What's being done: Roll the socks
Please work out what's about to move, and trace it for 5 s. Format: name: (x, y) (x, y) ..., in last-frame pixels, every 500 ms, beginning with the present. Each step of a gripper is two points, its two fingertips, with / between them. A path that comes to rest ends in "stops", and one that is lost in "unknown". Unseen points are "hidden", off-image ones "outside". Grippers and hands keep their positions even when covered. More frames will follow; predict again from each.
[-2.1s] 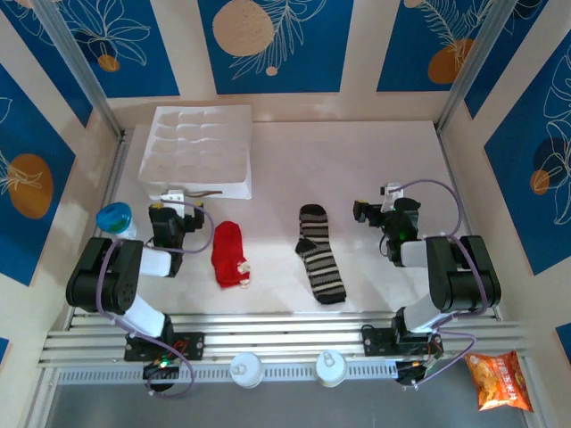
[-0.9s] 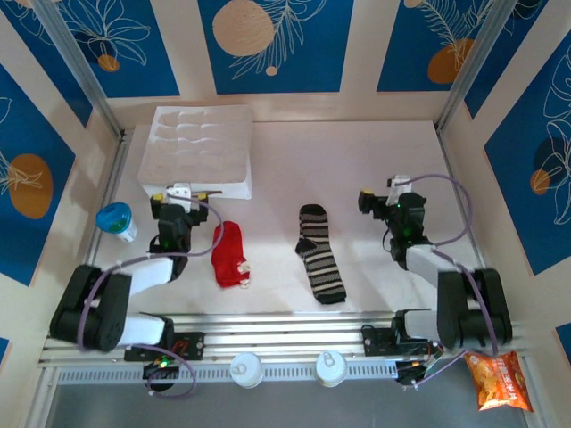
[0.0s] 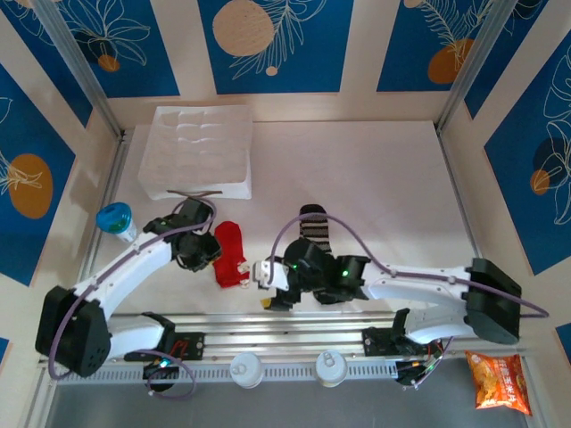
red sock: (229, 256) (229, 256) (244, 254) stops
robot's left gripper: (213, 260)/(217, 257) (227, 257)/(228, 257) (244, 255)/(244, 255) (245, 254)/(245, 254) (237, 249)/(248, 244) (214, 262)/(226, 247) (223, 283)/(232, 265) (233, 284)/(238, 269) (233, 282)/(233, 281) stops
robot's right gripper: (264, 298)/(265, 270) (251, 293)/(250, 271) (251, 289)/(251, 275) (252, 280)/(253, 265) (254, 276)/(254, 276) (250, 276)/(250, 276) (247, 279)/(247, 279) (246, 278)/(246, 278) (251, 284)/(255, 277) (254, 299)/(255, 276) (248, 286)/(248, 277)

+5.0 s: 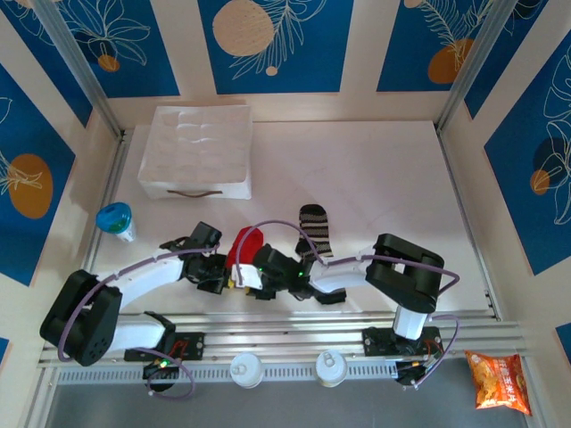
red sock: (244, 256) (244, 253) (246, 249) (247, 248) (248, 246) (249, 245) (249, 244) (249, 244) (249, 242) (253, 241) (260, 241)
robot's left gripper: (232, 281)/(232, 281) (224, 281)/(229, 268) (217, 277)/(223, 265) (227, 271)/(232, 262) (228, 271)/(234, 263) (228, 271)/(233, 263) (228, 271)/(233, 263) (228, 271)/(233, 263) (227, 271)/(233, 263) (221, 264)/(230, 248) (231, 260)/(238, 248)
robot's right gripper: (248, 286)/(248, 277) (248, 276)/(248, 276) (249, 269)/(249, 269) (250, 266)/(251, 266) (250, 266)/(251, 266) (254, 273)/(260, 265) (247, 281)/(248, 264) (249, 268)/(251, 254) (248, 264)/(249, 263) (253, 265)/(253, 265) (256, 261)/(256, 261)

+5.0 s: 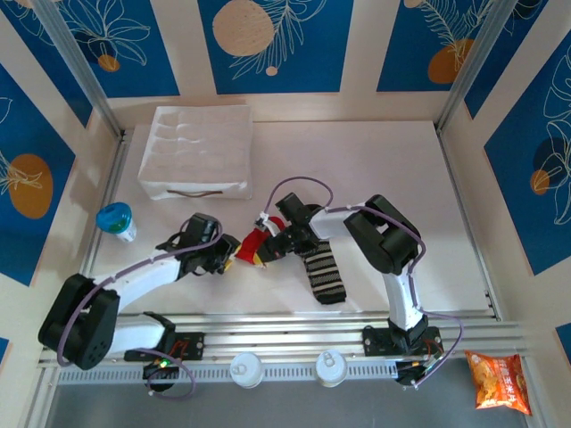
red sock: (260, 241) (263, 244) (267, 246) (269, 247) (270, 246) (272, 244) (278, 247) (268, 255) (258, 263) (249, 270) (245, 269)
robot's left gripper: (231, 260)/(238, 248) (239, 261)/(242, 256) (247, 257)/(248, 257) (249, 259)/(249, 258) (249, 259)/(249, 259) (240, 261)/(251, 248) (246, 259)/(258, 244) (260, 262)/(267, 254) (254, 268)/(255, 267) (233, 285)/(233, 284) (228, 283)/(229, 283)
robot's right gripper: (256, 261)/(256, 261) (257, 262)/(258, 262) (258, 275)/(262, 267) (262, 276)/(266, 257) (260, 272)/(261, 263) (264, 268)/(265, 267) (275, 266)/(276, 265) (270, 269)/(270, 268) (266, 274)/(267, 272) (259, 288)/(263, 268) (254, 301)/(253, 282)

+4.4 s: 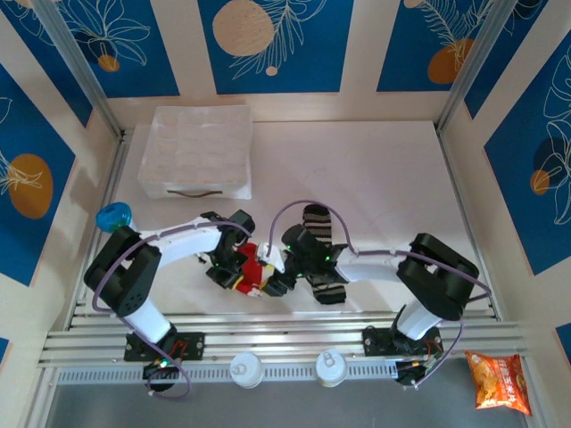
red sock: (250, 270) (246, 269) (242, 267) (242, 264) (242, 260) (242, 260) (244, 260) (248, 259) stops
robot's left gripper: (234, 285)/(234, 285) (229, 283)/(229, 283) (228, 283)/(228, 283) (227, 282)/(227, 282) (216, 271)/(229, 252) (224, 277)/(232, 262) (233, 275)/(234, 273) (236, 274)/(236, 273) (238, 274)/(239, 274) (232, 276)/(239, 266) (220, 274)/(229, 255)
robot's right gripper: (262, 286)/(266, 268) (256, 303)/(255, 283) (249, 293)/(248, 279) (246, 284)/(246, 282) (247, 280)/(247, 279) (245, 277)/(245, 277) (245, 276)/(246, 276) (259, 281)/(265, 267) (248, 285)/(251, 267) (248, 273)/(248, 273) (251, 266)/(251, 266)

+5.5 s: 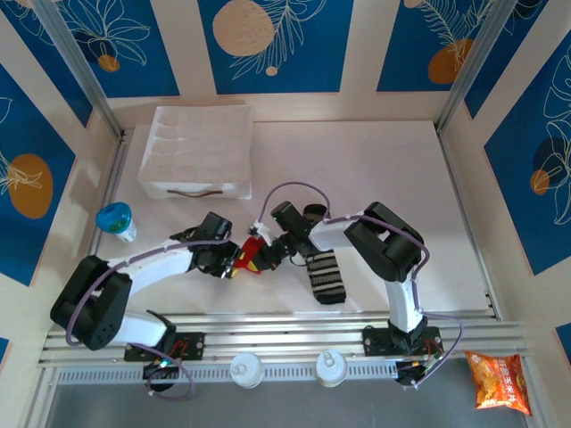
robot's left gripper: (236, 269)/(242, 259) (243, 267)/(248, 260) (244, 266)/(249, 260) (243, 265)/(247, 258) (243, 265)/(248, 258) (235, 269)/(246, 250) (230, 272)/(240, 254) (241, 268)/(249, 254) (242, 266)/(251, 253) (243, 266)/(250, 251) (249, 262)/(255, 251)
robot's right gripper: (251, 266)/(251, 266) (255, 273)/(261, 263) (253, 279)/(258, 261) (252, 271)/(255, 259) (254, 268)/(257, 258) (251, 267)/(251, 266) (261, 260)/(261, 259) stops

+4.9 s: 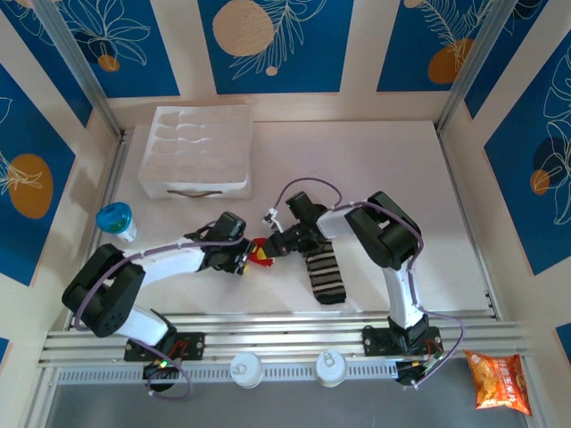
red sock: (261, 252) (263, 252) (266, 256) (266, 256) (265, 252) (267, 248) (265, 252) (258, 260) (252, 268) (246, 268) (242, 262)
robot's left gripper: (248, 264)/(254, 251) (256, 253)/(256, 252) (254, 257)/(255, 256) (258, 258)/(258, 257) (253, 260)/(255, 256) (246, 263)/(256, 244) (256, 254)/(265, 241) (259, 254)/(260, 253) (239, 270)/(240, 268) stops
robot's right gripper: (260, 258)/(260, 258) (258, 259)/(263, 257) (271, 274)/(279, 258) (263, 269)/(273, 252) (265, 259)/(266, 258) (273, 251)/(273, 251) (273, 251)/(273, 251) (270, 257)/(275, 255) (261, 273)/(270, 258) (247, 282)/(253, 264) (247, 269)/(247, 269)

